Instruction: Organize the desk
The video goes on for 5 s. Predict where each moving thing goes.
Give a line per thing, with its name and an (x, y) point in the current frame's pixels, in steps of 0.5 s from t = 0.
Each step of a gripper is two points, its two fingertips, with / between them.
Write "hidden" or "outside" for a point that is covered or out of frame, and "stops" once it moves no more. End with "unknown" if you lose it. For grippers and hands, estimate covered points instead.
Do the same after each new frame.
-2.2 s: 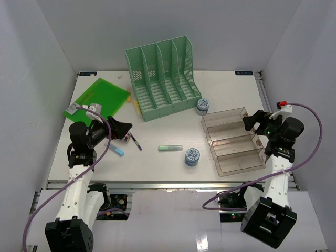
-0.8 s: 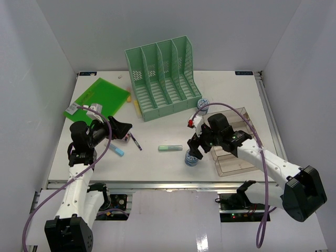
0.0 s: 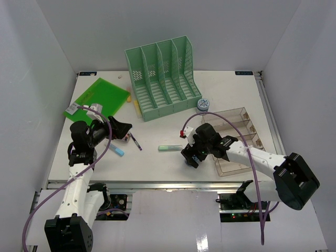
blue round jar: (192, 157) (193, 158) (210, 117) (228, 116) stops
robot's left gripper: (119, 123)/(131, 125) (119, 123)/(131, 125) (120, 123)/(131, 125) (120, 123)/(132, 125) (123, 123)/(134, 126) (140, 127)/(148, 132) (181, 111)/(196, 110) (195, 111)/(211, 110) (197, 106)/(212, 106) (195, 108)/(210, 109) (198, 105)/(209, 106)
robot's right gripper: (187, 163)/(196, 150) (191, 163)/(196, 152) (208, 121)/(218, 111) (225, 116)/(237, 113) (224, 115)/(236, 112) (222, 116)/(237, 112) (224, 115)/(238, 107) (231, 123)/(243, 118) stops

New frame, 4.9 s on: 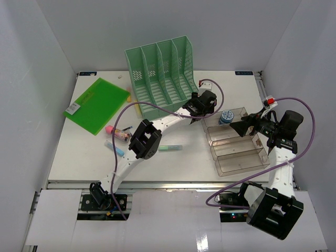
robot's left gripper: (198, 105)/(209, 106) (200, 105)/(212, 108) (204, 95)/(218, 99) (209, 107)/(221, 112) (209, 110)/(221, 115) (209, 115)/(220, 120) (206, 119)/(220, 126) (200, 108)/(216, 116) (129, 130)/(146, 134) (118, 138)/(136, 140) (115, 137)/(133, 139)
robot's right gripper: (230, 123)/(241, 118) (230, 123)/(241, 118) (231, 123)/(242, 118) (231, 123)/(242, 118) (231, 123)/(242, 118) (231, 123)/(242, 118) (231, 124)/(242, 119) (226, 133)/(233, 123) (194, 161)/(192, 144) (173, 159)/(173, 143) (168, 150)/(168, 145)

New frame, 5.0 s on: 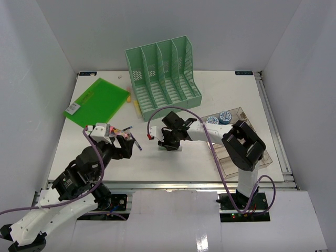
green highlighter: (170, 148) hidden hidden hidden hidden hidden hidden hidden hidden (225, 133) (225, 133)
blue highlighter: hidden hidden (114, 148) (114, 148) hidden hidden (114, 148) (111, 149) (132, 144) (178, 133) (227, 122)
robot's left gripper: (115, 137)/(133, 139) (112, 138)/(130, 139) (113, 138)/(130, 139) (113, 138)/(130, 139) (124, 143)/(141, 143) (119, 151)/(129, 145) (112, 159)/(122, 150) (112, 152)/(115, 150) (124, 137)/(127, 134) (199, 135)/(202, 137) (223, 127)/(225, 129)
robot's right gripper: (168, 149)/(168, 145) (187, 136)/(187, 131) (227, 131)/(226, 127) (227, 135)/(226, 131) (222, 137)/(221, 123) (204, 145)/(207, 136) (204, 145)/(208, 133) (205, 144)/(210, 132) (208, 141)/(214, 129) (226, 130)/(237, 121) (228, 129)/(240, 120)

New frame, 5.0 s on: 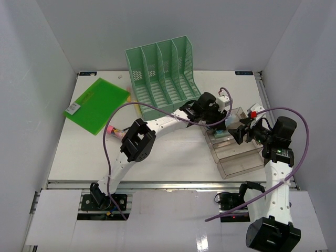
blue highlighter: (227, 122) (222, 140) stops
yellow highlighter: (138, 109) (138, 109) (138, 109) (138, 109) (138, 109) (138, 109) (137, 109) (131, 107) (128, 111) (142, 114) (182, 128)
robot's left gripper: (223, 127)/(225, 129) (219, 127)/(227, 135) (184, 123)/(190, 127) (125, 114)/(132, 112) (131, 111)/(137, 108) (134, 111)/(140, 107) (131, 112)/(138, 110) (125, 113)/(131, 112) (125, 116)/(129, 115) (139, 117)/(143, 116) (189, 134)/(191, 135)
robot's right gripper: (228, 129)/(240, 120) (227, 130)/(238, 120) (224, 134)/(233, 122) (224, 134)/(233, 122) (224, 134)/(234, 122) (224, 133)/(234, 122) (224, 133)/(234, 122) (224, 133)/(234, 122) (224, 133)/(234, 122) (220, 141)/(226, 127) (204, 143)/(209, 132)

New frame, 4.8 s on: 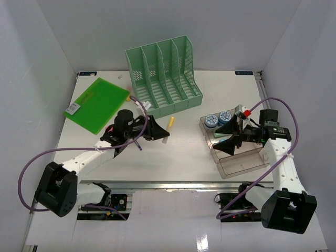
yellow highlighter: (168, 130) (204, 125) (213, 124) (214, 123) hidden hidden hidden (225, 138) hidden hidden hidden
robot's left gripper: (167, 133)/(169, 134) (205, 130)/(208, 131) (210, 128)/(213, 129) (212, 128)/(215, 129) (197, 123)/(209, 129) (144, 119)/(161, 125) (128, 122)/(144, 123) (116, 120)/(127, 115) (124, 113)/(133, 109) (124, 103)/(135, 100) (122, 97)/(132, 95)
robot's right gripper: (212, 146)/(215, 132) (204, 131)/(213, 124) (209, 119)/(219, 119) (210, 117)/(212, 118) (218, 114)/(221, 112) (223, 121)/(226, 117) (219, 132)/(223, 123) (209, 133)/(214, 118) (211, 140)/(214, 126) stops

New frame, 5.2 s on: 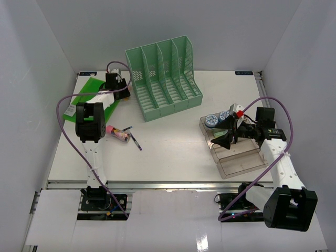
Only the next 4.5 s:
orange highlighter: (128, 92) (125, 94) (129, 107) (154, 119) (191, 126) (199, 125) (203, 120) (213, 117) (226, 120) hidden
robot's left gripper: (124, 96)/(130, 94) (124, 100)/(127, 99) (121, 105)/(125, 104) (156, 128)/(158, 127) (192, 130)/(195, 130) (199, 128)/(201, 129) (201, 129)/(206, 129) (194, 124)/(203, 127) (157, 136)/(170, 141) (142, 150)/(153, 149)
robot's right gripper: (211, 140)/(214, 127) (212, 139)/(216, 126) (213, 139)/(217, 126) (208, 140)/(209, 131) (197, 129)/(204, 126) (200, 122)/(202, 122) (202, 119)/(203, 119) (213, 117)/(214, 117) (228, 122)/(229, 120) (225, 131)/(226, 128)

